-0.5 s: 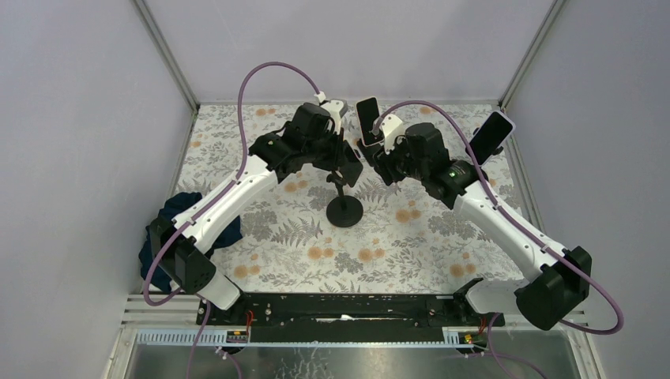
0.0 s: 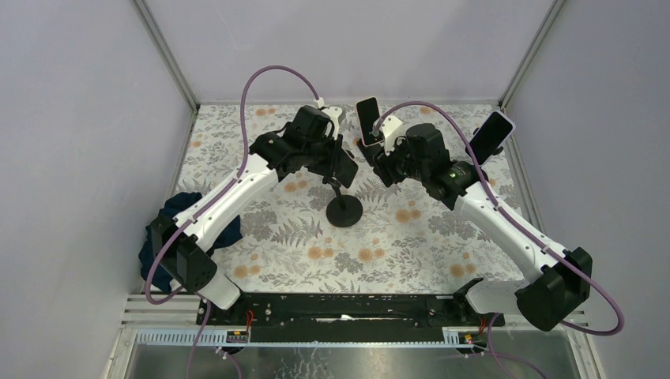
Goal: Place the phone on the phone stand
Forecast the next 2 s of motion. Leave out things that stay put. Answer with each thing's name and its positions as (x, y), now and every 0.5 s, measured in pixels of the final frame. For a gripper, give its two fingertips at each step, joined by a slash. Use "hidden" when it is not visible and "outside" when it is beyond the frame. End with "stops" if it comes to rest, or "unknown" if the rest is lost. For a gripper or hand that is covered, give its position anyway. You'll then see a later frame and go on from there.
black phone: (345, 169) (346, 175) (349, 183) (351, 189) (351, 189)
robot's left gripper: (332, 167)/(338, 169) (329, 176)/(338, 179) (331, 182)/(344, 187) stops
robot's right gripper: (374, 170)/(388, 157) (375, 171)/(388, 158) (373, 180)/(389, 161) (375, 188)/(391, 166) (379, 197)/(393, 173)

